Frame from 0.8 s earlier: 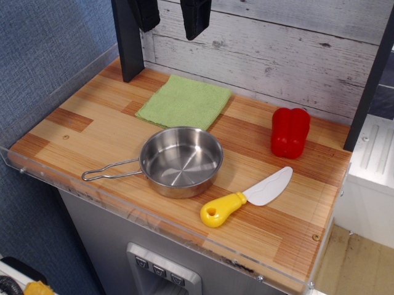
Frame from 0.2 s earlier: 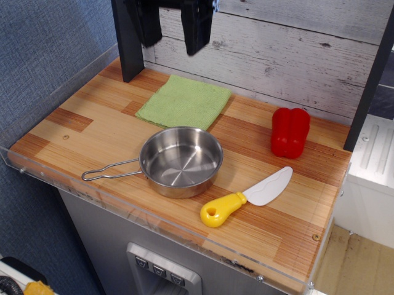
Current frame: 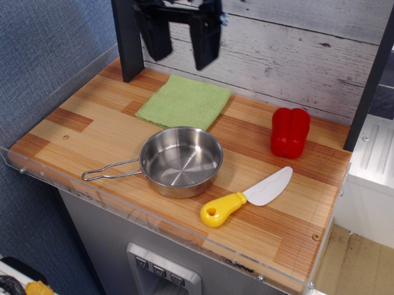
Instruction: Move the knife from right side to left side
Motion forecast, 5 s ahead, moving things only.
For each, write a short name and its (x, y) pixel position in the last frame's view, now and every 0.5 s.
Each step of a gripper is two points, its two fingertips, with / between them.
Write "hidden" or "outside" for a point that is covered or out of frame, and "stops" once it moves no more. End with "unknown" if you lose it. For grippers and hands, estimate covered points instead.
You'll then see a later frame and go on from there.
toy knife with yellow handle: (247, 197) (247, 197) (247, 197) (247, 197) (247, 197) (247, 197) (247, 197) (251, 194) (255, 193) (256, 190) (245, 127)
black robot gripper: (161, 58)/(203, 67) (170, 102)/(208, 121) (178, 137)/(213, 163) (185, 157)/(220, 189) (193, 178)/(227, 214) (184, 196)/(218, 230) (189, 207)/(222, 241) (196, 211)/(229, 245) (208, 203)/(236, 229) (216, 198)/(237, 217) (204, 136)/(227, 151)

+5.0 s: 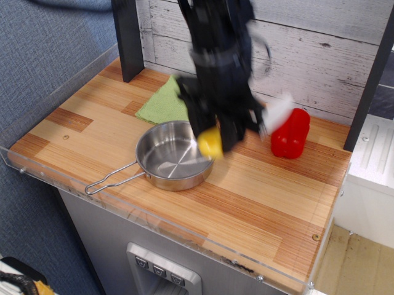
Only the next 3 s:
toy knife with yellow handle: (245, 127) (158, 100) (91, 93) (93, 106) (94, 130) (97, 134) (97, 135)
black robot gripper: (204, 136)/(227, 151) (122, 110)/(144, 122) (57, 108)/(77, 117) (59, 121)/(78, 131) (60, 143)/(80, 152) (65, 148)/(88, 158) (60, 111)/(95, 119)

